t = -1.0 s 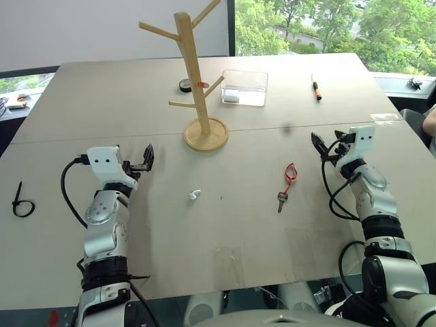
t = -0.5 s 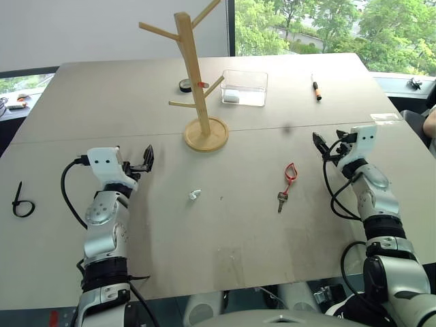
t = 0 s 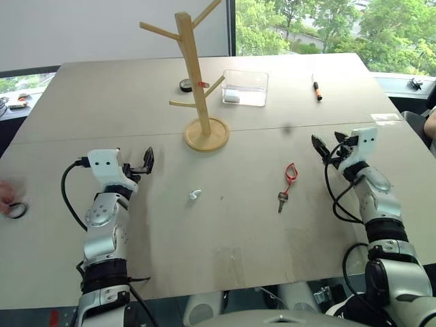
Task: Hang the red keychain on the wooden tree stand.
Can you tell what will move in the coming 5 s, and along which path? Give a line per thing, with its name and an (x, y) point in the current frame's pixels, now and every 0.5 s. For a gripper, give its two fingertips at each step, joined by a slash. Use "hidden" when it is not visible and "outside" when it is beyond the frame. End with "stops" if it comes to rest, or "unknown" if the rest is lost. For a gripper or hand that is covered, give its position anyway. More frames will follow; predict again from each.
white earbud: (196, 194) (196, 194) (196, 194) (196, 194) (196, 194) (200, 193) hidden hidden hidden hidden (26, 220)
left gripper: (119, 148)/(151, 146) (153, 140)/(184, 146) (167, 158)/(195, 168) (181, 176)/(206, 190) (192, 188)/(213, 202) (199, 190)/(206, 196) (134, 163)/(139, 164) (33, 207)/(39, 202) (41, 216)/(57, 203) (127, 197)/(147, 206) (200, 179)/(221, 205)
right gripper: (312, 135)/(334, 132) (300, 241)/(299, 208) (295, 234)/(296, 202) (290, 228)/(294, 196) (288, 222)/(293, 191) (288, 219)/(294, 189) (287, 213)/(294, 183) (287, 208)/(295, 178) (286, 201)/(295, 173) (284, 175)/(303, 161) (284, 157)/(311, 153)

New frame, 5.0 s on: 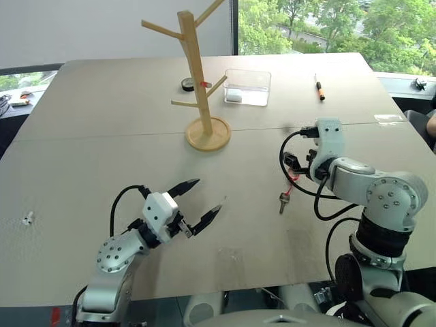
red keychain with key: (288, 186) (288, 186) (287, 186) (285, 186) (283, 185) (263, 162) (235, 124) (208, 95) (207, 94) (207, 99) (191, 99)
left gripper: (200, 179)/(221, 205) (201, 179)/(224, 203) (202, 178)/(225, 202) (200, 177)/(224, 201) (199, 177)/(224, 200) (195, 153)/(223, 174) (188, 117)/(222, 132) (185, 93)/(222, 104) (183, 119)/(217, 129) (183, 117)/(217, 127) (184, 114)/(219, 125)
right gripper: (284, 157)/(311, 153) (279, 181)/(305, 177) (275, 188)/(297, 184) (276, 185)/(294, 183) (278, 183)/(290, 182) (264, 159)/(269, 158) (236, 122)/(240, 119) (208, 92)/(213, 87) (213, 91)/(217, 87) (212, 99)/(216, 95) (202, 104)/(228, 81)

